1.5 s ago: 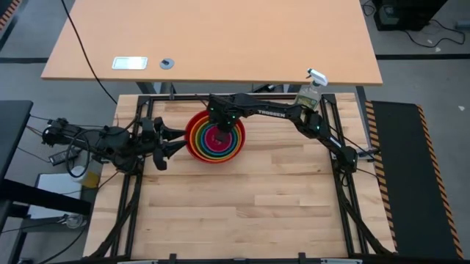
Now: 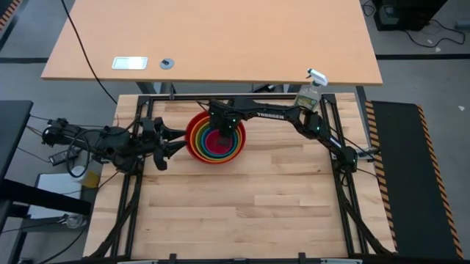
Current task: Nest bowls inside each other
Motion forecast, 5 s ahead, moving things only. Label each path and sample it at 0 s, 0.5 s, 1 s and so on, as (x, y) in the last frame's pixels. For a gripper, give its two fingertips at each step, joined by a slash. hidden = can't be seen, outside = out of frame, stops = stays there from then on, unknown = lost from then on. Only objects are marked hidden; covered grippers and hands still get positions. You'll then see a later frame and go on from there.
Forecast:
robot's left gripper: (187, 133)/(188, 141) (185, 129)/(187, 137) (180, 127)/(182, 133) (180, 121)/(182, 125) (183, 120)/(185, 123) (178, 122)/(180, 125) (169, 122)/(170, 124) (176, 127)/(177, 129) (170, 127)/(172, 129) (171, 129)/(172, 131) (170, 134)/(172, 135)
robot's right gripper: (222, 138)/(224, 132) (222, 129)/(225, 121) (218, 119)/(221, 110) (231, 123)/(235, 115) (258, 123)/(261, 117) (271, 132)/(274, 128) (279, 123)/(282, 119) (281, 126)/(283, 123) (285, 134)/(286, 132) (289, 132)/(290, 130) (289, 135)/(292, 134)

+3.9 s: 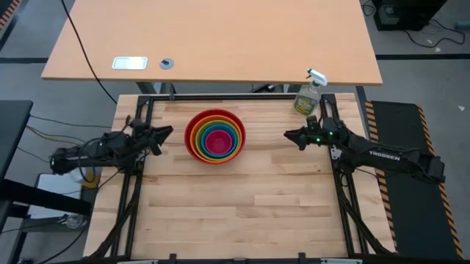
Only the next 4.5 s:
robot's right gripper: (284, 134)/(285, 132) (288, 131)/(290, 130) (289, 134)/(291, 132) (291, 140)/(294, 139) (294, 133)/(297, 131) stops

